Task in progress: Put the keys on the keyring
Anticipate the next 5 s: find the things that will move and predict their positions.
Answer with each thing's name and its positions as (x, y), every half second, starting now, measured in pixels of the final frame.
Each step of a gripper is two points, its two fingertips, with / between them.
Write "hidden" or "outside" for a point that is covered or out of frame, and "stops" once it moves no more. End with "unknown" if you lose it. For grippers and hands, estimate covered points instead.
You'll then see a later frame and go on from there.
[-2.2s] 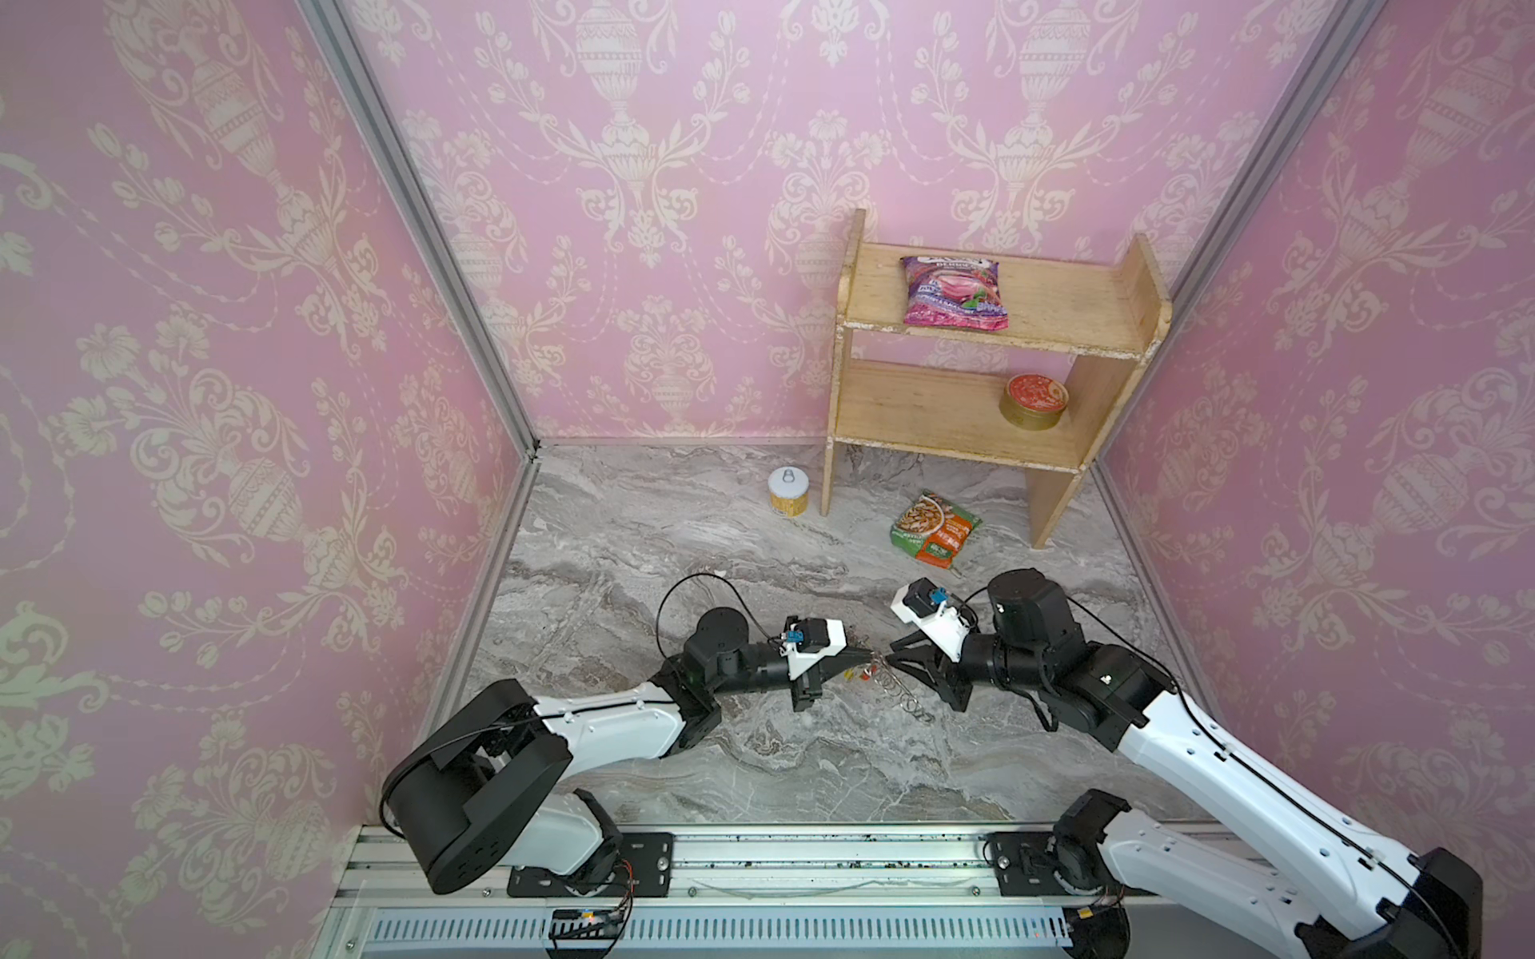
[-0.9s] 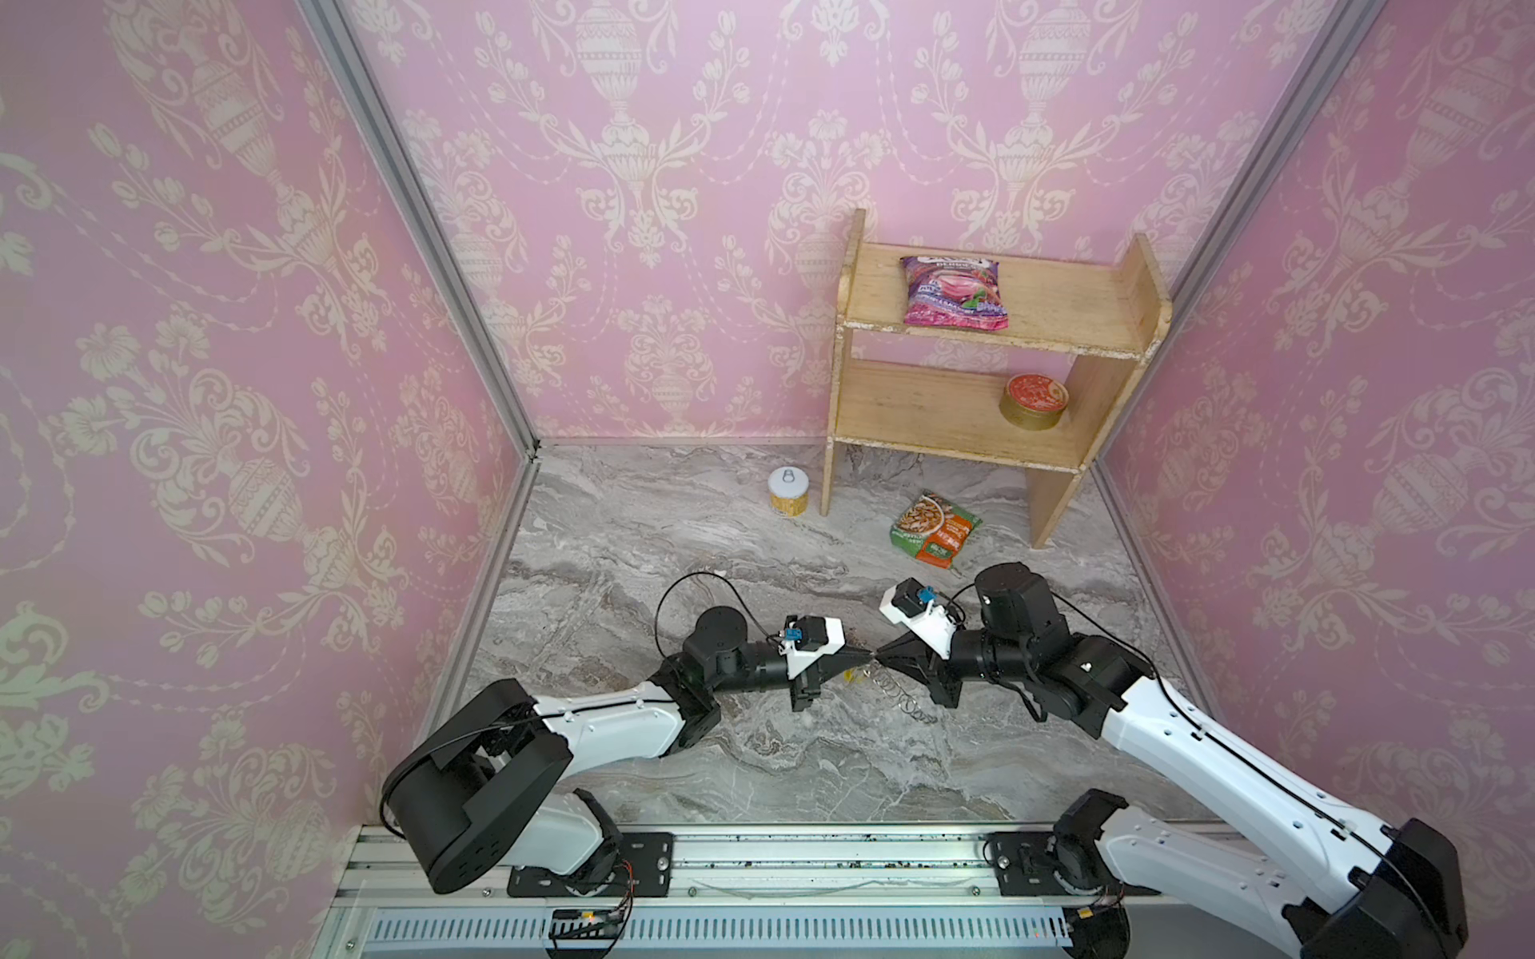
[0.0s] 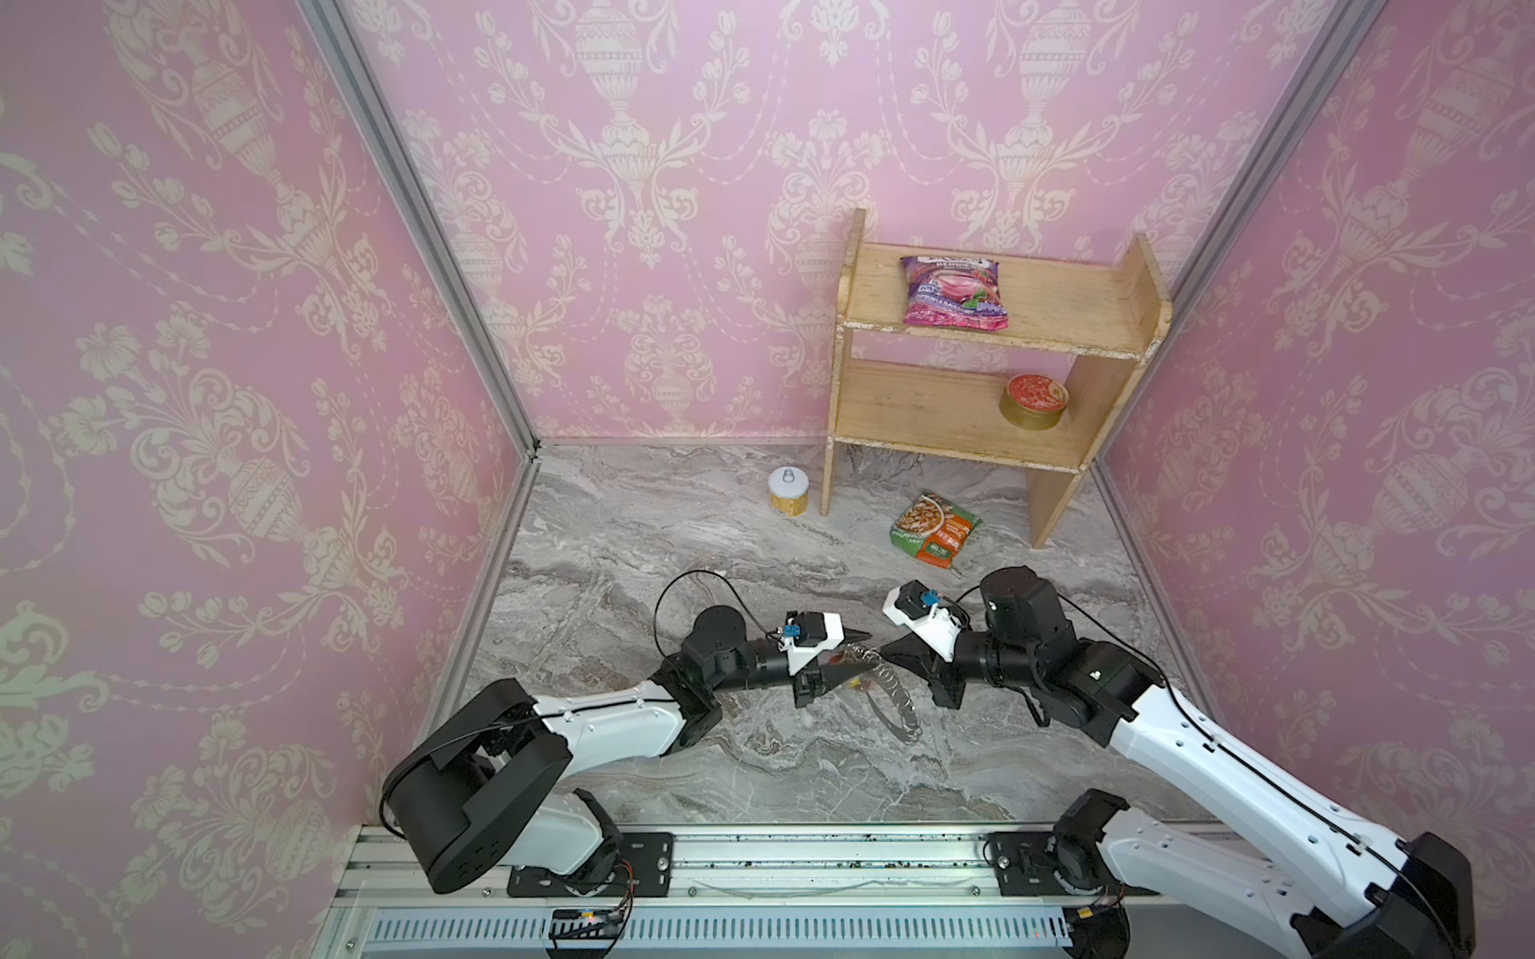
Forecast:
red-capped key: (859, 674) (890, 686) (887, 683) (859, 666) (855, 664) (855, 664) (854, 664) (854, 664) hidden hidden hidden
robot's left gripper: (869, 637)/(874, 664) (844, 623)/(857, 661) (837, 635)/(851, 669) (836, 653)/(846, 675) (841, 669)/(846, 680) (843, 670)/(848, 681) (841, 665)/(848, 682) (849, 677)/(849, 678) stops
robot's right gripper: (882, 654)/(882, 653) (901, 663)/(901, 662) (884, 677)/(885, 676) (860, 677)/(860, 677) (854, 679)/(854, 678) (855, 681)/(856, 680) (852, 683)/(853, 683) (854, 681)/(854, 680) (855, 682)/(855, 681) (857, 678)/(865, 666) (858, 690)/(864, 681)

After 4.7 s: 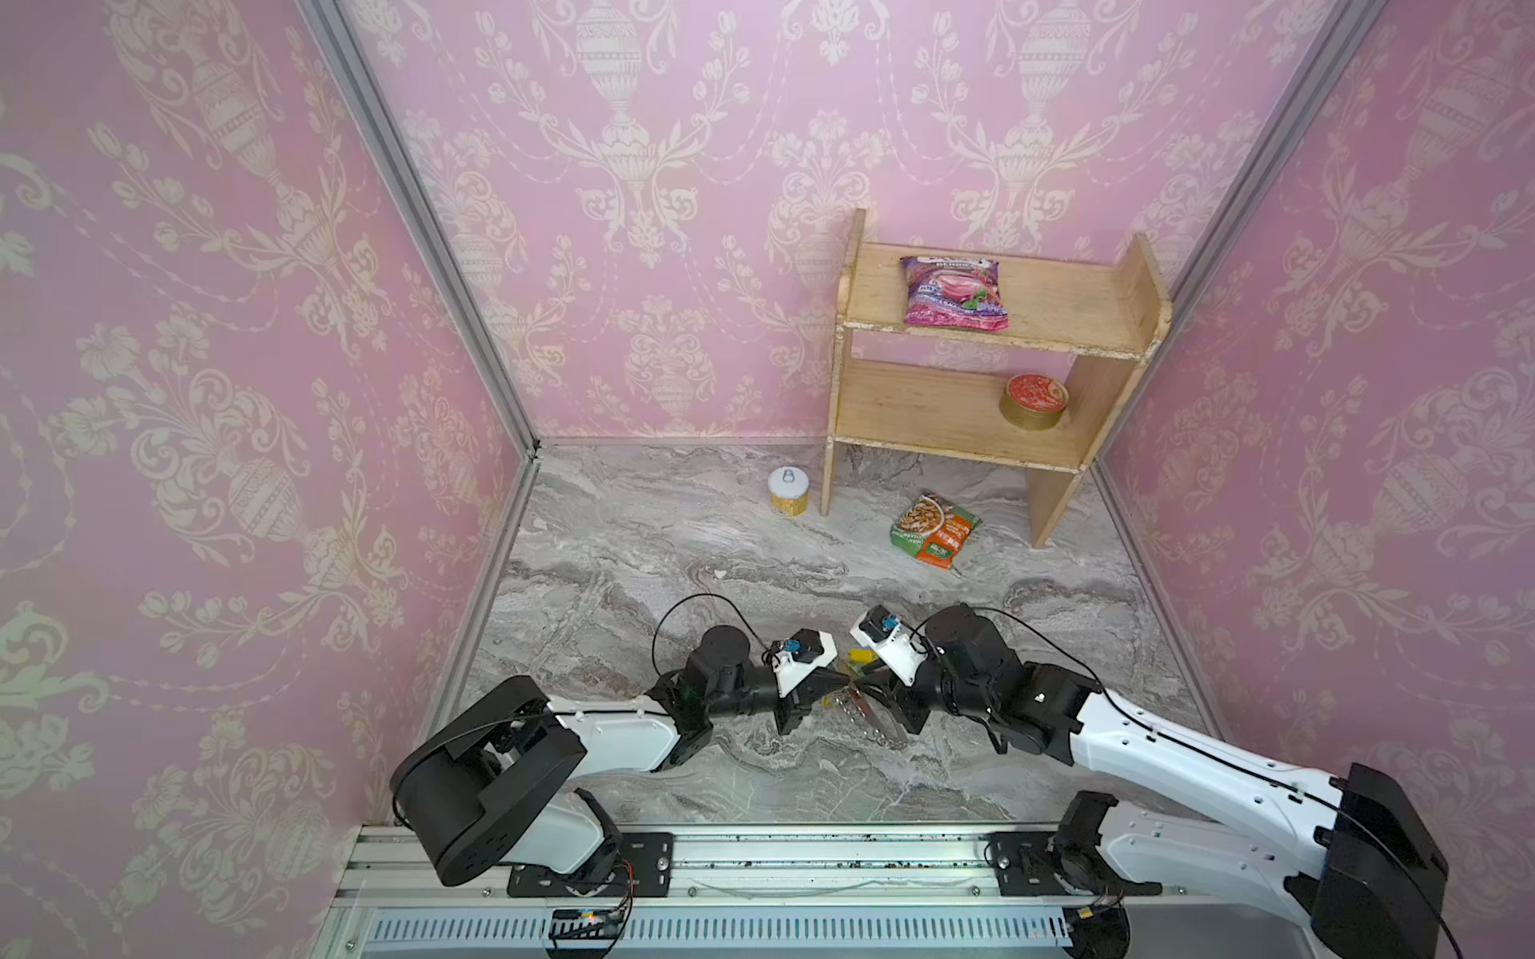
metal disc keyring with small rings: (863, 700) (863, 698) (860, 693) (857, 689) (854, 684) (852, 675) stops
yellow-capped key: (861, 657) (859, 659) hidden hidden hidden hidden (844, 630) stops
robot's left gripper: (848, 680)/(848, 681) (849, 677)/(849, 677) (848, 670)/(849, 670) (852, 660)/(852, 660) (847, 651)/(847, 651) (852, 649)/(852, 649) stops

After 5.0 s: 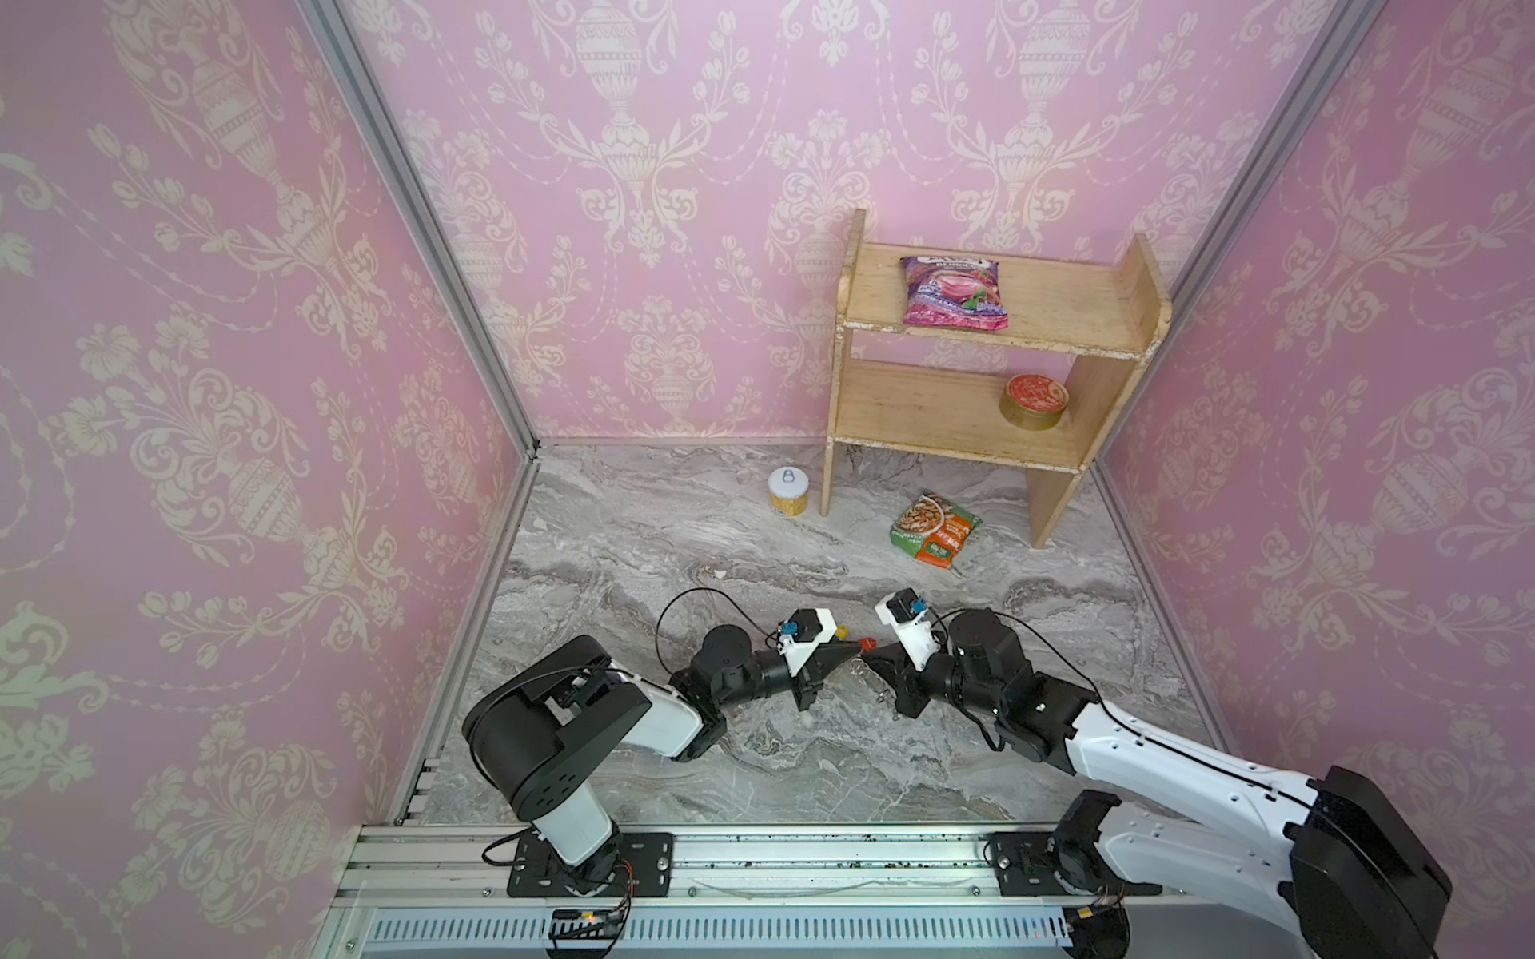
robot's right gripper: (862, 659)/(862, 659) (872, 654)/(873, 653) (867, 668)/(877, 658) (891, 663)/(908, 646) (896, 631)/(910, 618) (876, 634)/(885, 623) (874, 641)/(881, 631) (881, 637)/(890, 626) (873, 644)/(878, 637) stops

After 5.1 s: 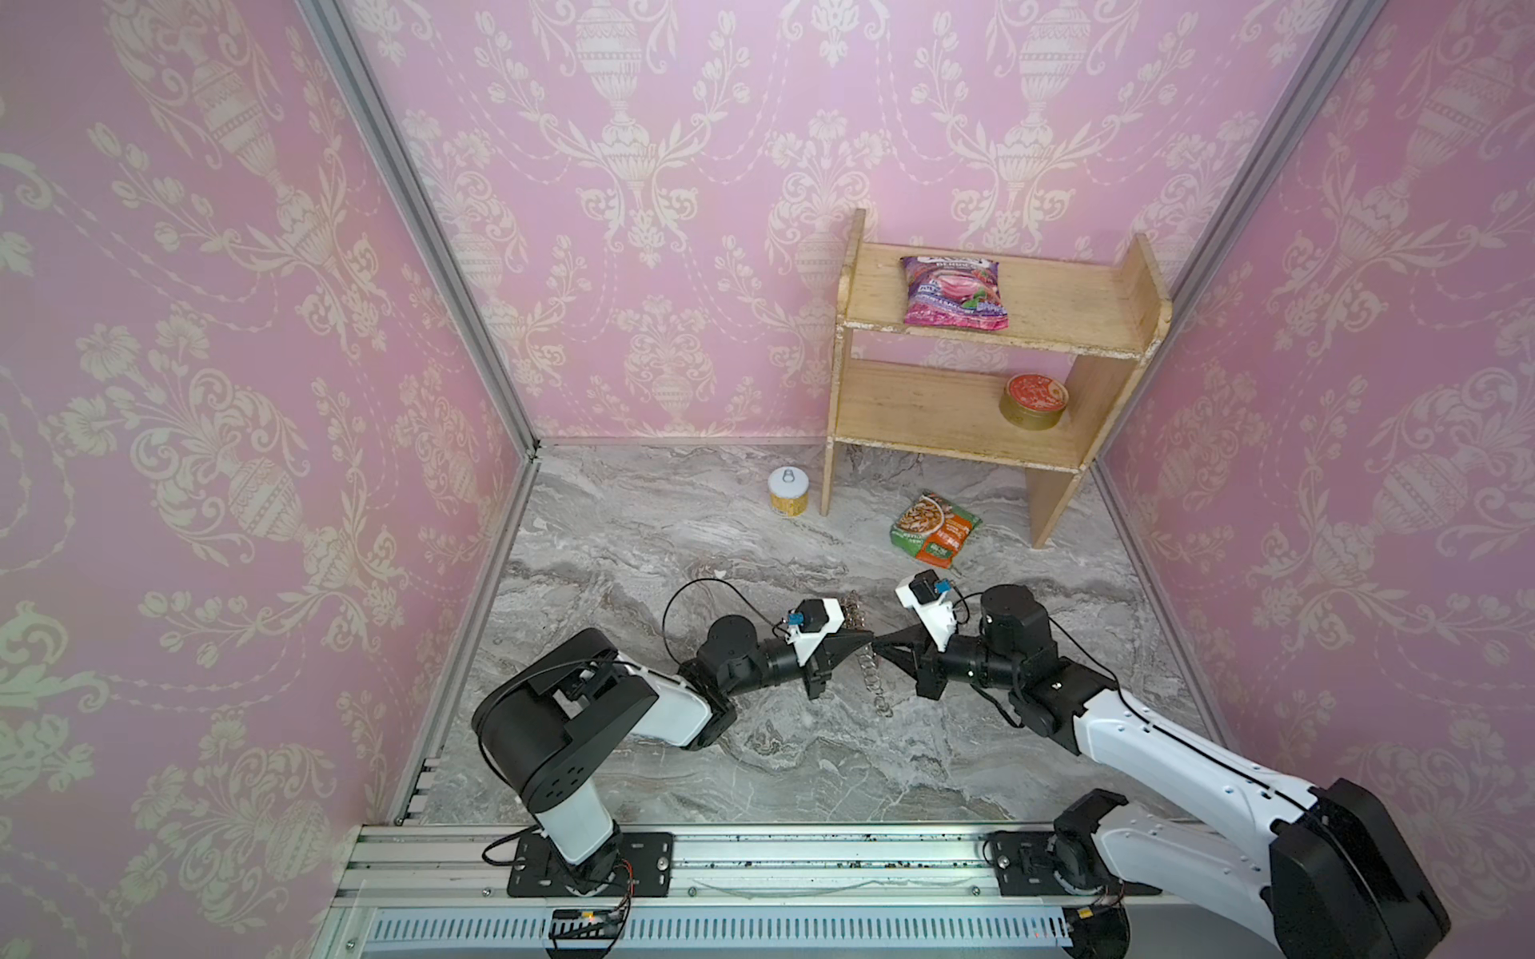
metal disc keyring with small rings: (866, 657) (856, 671) stops
robot's left gripper: (871, 636)/(872, 637) (851, 632)/(861, 653) (831, 641)/(845, 669) (813, 648)/(823, 665) (833, 664)/(842, 681) stops
robot's right gripper: (873, 645)/(873, 644) (865, 659)/(865, 659) (852, 661)/(852, 661) (849, 678)/(849, 678) stops

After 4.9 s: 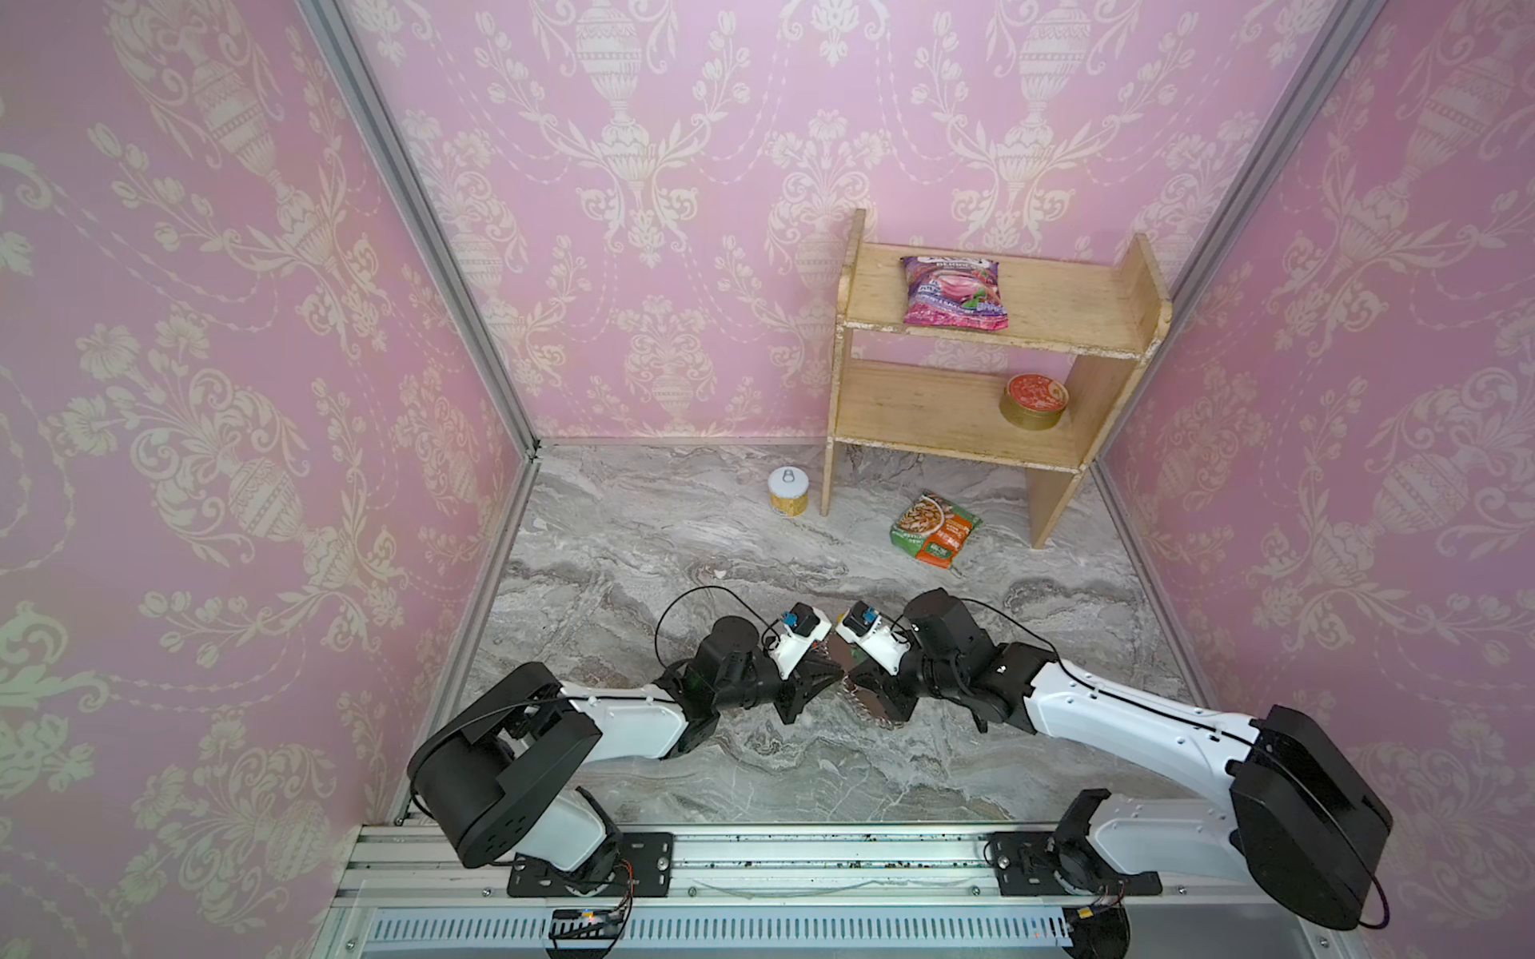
robot's right gripper: (852, 677)/(852, 676) (851, 676)/(851, 675) (852, 677)/(852, 676) (853, 679)/(856, 672) (860, 667)/(867, 656) (850, 672)/(855, 662) (849, 664)/(857, 652) (845, 669)/(853, 656) (860, 649)/(869, 637) (854, 670)/(858, 662) (848, 663)/(853, 654)

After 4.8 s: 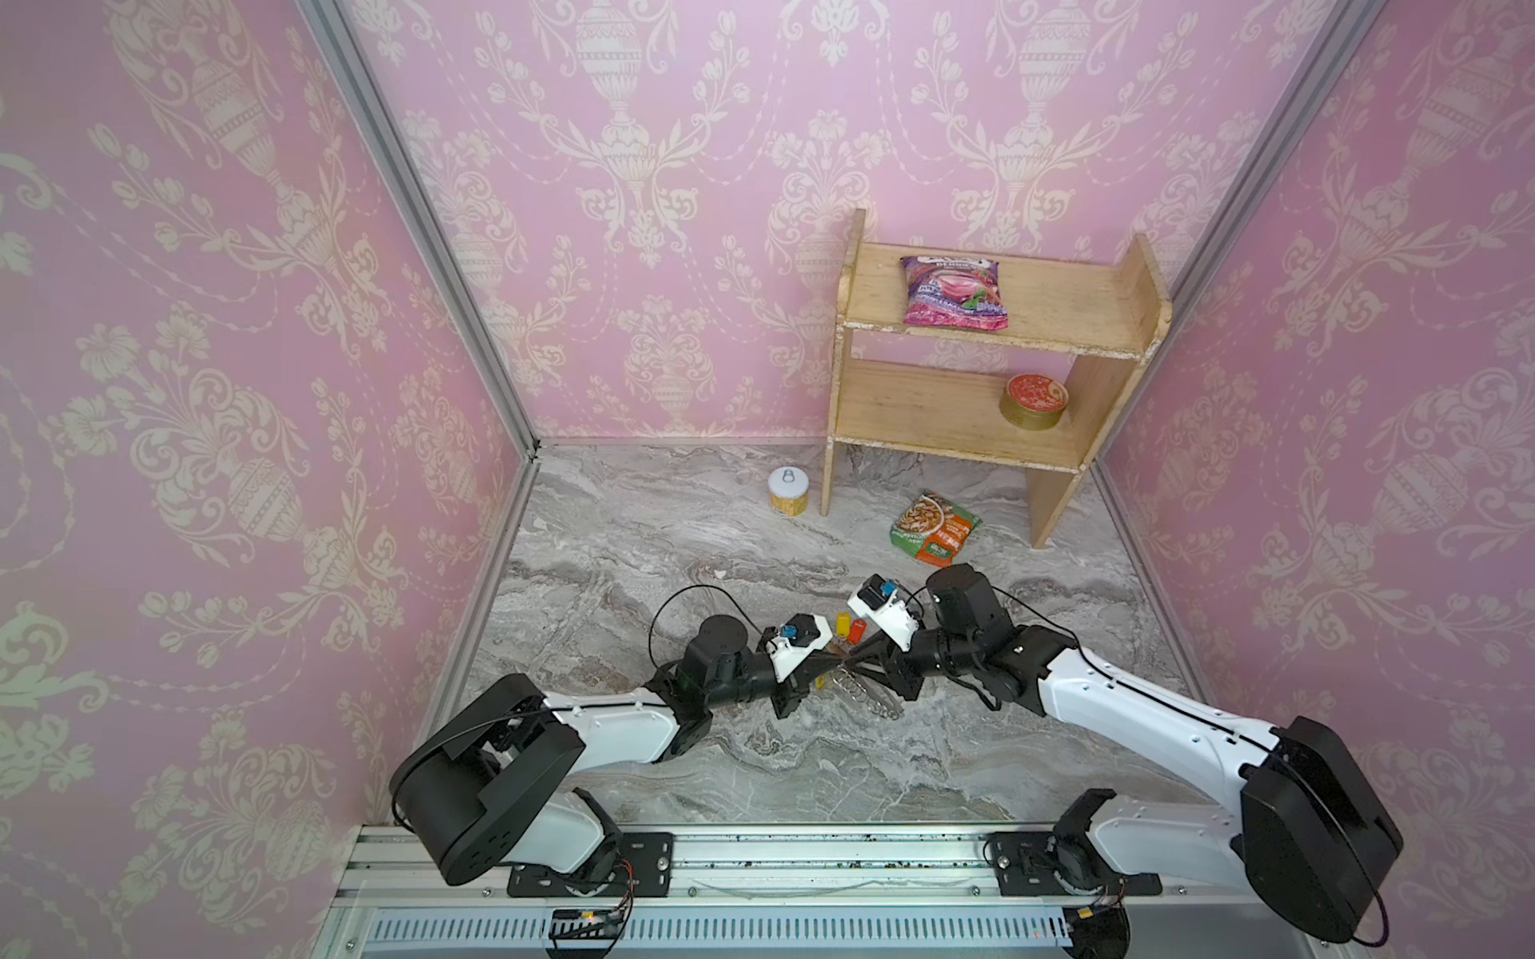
yellow-capped key: (842, 626) (842, 626) (842, 625) (842, 624) hidden hidden (820, 671) (821, 656) (821, 632) stops
robot's right gripper: (853, 662)/(859, 652) (848, 664)/(850, 659) (849, 662)/(849, 661) (852, 661)/(852, 661) (842, 658)/(843, 658) (857, 664)/(865, 657) (870, 640)/(878, 633) (858, 649)/(864, 641) (853, 671)/(858, 664) (844, 699)/(848, 691) (840, 691)/(844, 682)

